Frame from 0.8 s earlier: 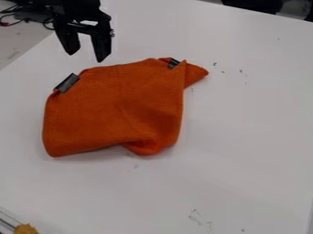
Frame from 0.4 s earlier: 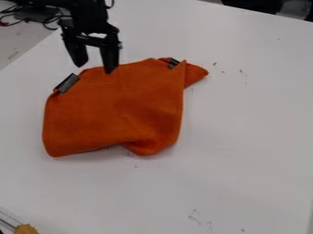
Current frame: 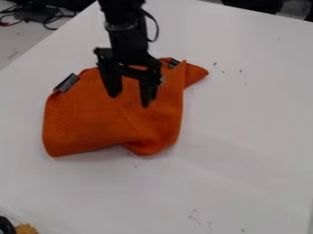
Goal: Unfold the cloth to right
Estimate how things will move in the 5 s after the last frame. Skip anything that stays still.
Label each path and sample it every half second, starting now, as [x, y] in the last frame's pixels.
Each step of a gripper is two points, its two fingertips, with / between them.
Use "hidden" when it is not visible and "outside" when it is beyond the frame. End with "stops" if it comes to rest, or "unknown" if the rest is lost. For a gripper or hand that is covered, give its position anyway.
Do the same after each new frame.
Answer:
orange cloth: [118, 106] [118, 106] [118, 106] [119, 106] [126, 108] [145, 116] [160, 123] [172, 129] [174, 130] stops
black robot gripper: [114, 97]/[145, 106] [140, 126]/[170, 140] [149, 135]/[173, 147] [156, 139]/[168, 146] [171, 130]/[179, 135] [199, 138]/[209, 144] [218, 156]/[227, 163] [232, 169]/[244, 177] [223, 159]/[255, 176] [213, 134]/[254, 152] [189, 113]/[228, 128]

